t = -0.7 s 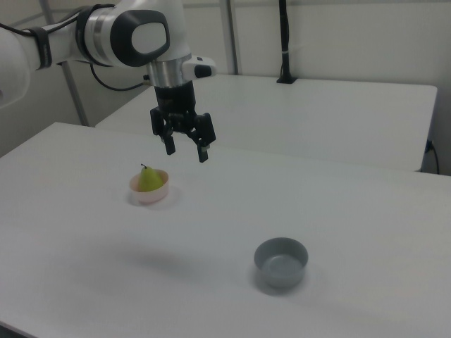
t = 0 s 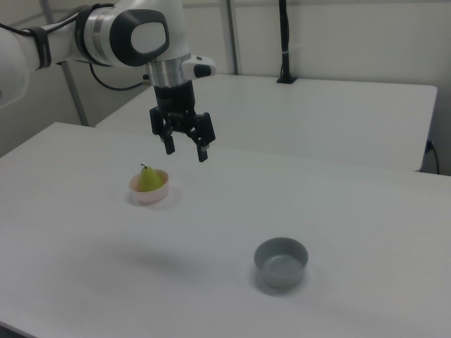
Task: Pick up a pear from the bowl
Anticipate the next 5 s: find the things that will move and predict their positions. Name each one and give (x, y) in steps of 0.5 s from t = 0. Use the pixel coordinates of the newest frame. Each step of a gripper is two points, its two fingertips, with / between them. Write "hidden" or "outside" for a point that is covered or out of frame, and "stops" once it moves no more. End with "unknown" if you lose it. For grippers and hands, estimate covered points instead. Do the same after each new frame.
green pear: (150, 181) (150, 181) (150, 181) (150, 181) (150, 181) (149, 181) (149, 181) (148, 176) (147, 158) (151, 146) (167, 156)
gripper: (203, 160)/(174, 154) (197, 163)/(167, 157) (167, 149)/(140, 145) (142, 153)/(119, 148) (156, 179)/(134, 174) (155, 185)/(134, 180) (157, 185)/(137, 180) (156, 185)/(139, 181) (154, 165)/(137, 160) (156, 145)/(136, 141) (185, 159)/(161, 155)

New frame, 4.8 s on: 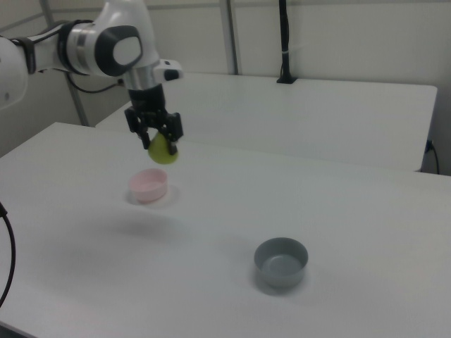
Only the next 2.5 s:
green pear: (163, 149) (178, 173) (193, 197) (198, 208) (198, 214) (198, 220)
gripper: (173, 153)/(150, 148) (200, 179)/(175, 174) (208, 204)/(183, 200) (210, 220)/(186, 218) (211, 218)/(184, 216) (207, 188)/(176, 186)

